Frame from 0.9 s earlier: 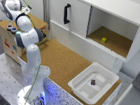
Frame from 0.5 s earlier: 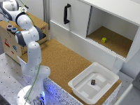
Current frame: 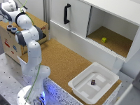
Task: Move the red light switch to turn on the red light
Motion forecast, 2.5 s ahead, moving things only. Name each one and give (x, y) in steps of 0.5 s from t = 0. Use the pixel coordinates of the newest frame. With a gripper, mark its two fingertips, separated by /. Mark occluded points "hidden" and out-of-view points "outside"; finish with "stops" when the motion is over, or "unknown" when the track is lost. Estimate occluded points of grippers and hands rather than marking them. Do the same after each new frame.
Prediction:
gripper: (12, 20)/(10, 22) (11, 22)/(11, 22) (11, 22)/(11, 22) (9, 22)/(9, 22) (10, 23)/(10, 23) (10, 20)/(10, 20)

